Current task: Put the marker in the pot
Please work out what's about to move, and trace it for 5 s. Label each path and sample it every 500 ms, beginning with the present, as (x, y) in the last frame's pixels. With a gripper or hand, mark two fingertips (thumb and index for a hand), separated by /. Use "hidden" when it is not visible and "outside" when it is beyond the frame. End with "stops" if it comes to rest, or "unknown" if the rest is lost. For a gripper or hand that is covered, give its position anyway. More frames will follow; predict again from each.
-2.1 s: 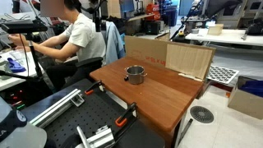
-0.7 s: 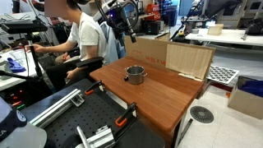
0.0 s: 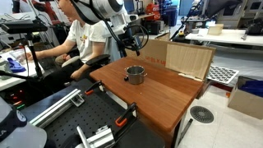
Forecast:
black and white marker: (129, 74) (129, 74) (129, 74) (129, 74) (129, 74) (129, 74) (129, 74) (128, 73) (127, 72) (125, 71) (122, 67)
hand on the left: (25, 53)/(22, 57) (53, 33)/(47, 35) (65, 23)/(58, 24) (69, 17)/(62, 16) (69, 13)/(62, 11) (68, 11)/(62, 9) (66, 21)/(61, 21) (67, 28)/(62, 27) (69, 33)/(64, 32) stops
hand on the right: (72, 75)/(72, 78) (69, 71)/(70, 74) (68, 41)/(67, 43) (68, 26)/(66, 27) (69, 23)/(67, 24) (70, 20)/(67, 21) (69, 21)/(65, 22) (67, 22)/(61, 22) (68, 22)/(62, 23) (68, 24)/(62, 24) (66, 21)/(58, 19)
gripper: (138, 55)/(127, 56) (139, 63)/(126, 62) (143, 71)/(131, 69) (141, 72)/(132, 71) (138, 71)/(135, 71) (137, 71)/(134, 71) (134, 70)/(131, 70) (133, 70)/(130, 70) (132, 69)/(129, 70) (129, 68)/(126, 68) (125, 64)/(122, 64)

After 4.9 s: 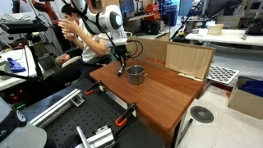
black and white marker: (122, 69) (121, 62) (120, 56) (125, 55) (129, 55) (133, 57) (136, 59) (138, 64) (137, 68) (137, 70) (137, 70)
gripper: (125, 65)/(123, 66) (124, 58)/(121, 58) (124, 49)/(121, 49) (130, 44)/(127, 45) (134, 45)/(131, 45) (138, 45)/(135, 44) (144, 49)/(141, 48) (144, 56)/(141, 55) (143, 61)/(140, 60) (149, 61)/(138, 58) (149, 58)/(137, 55)

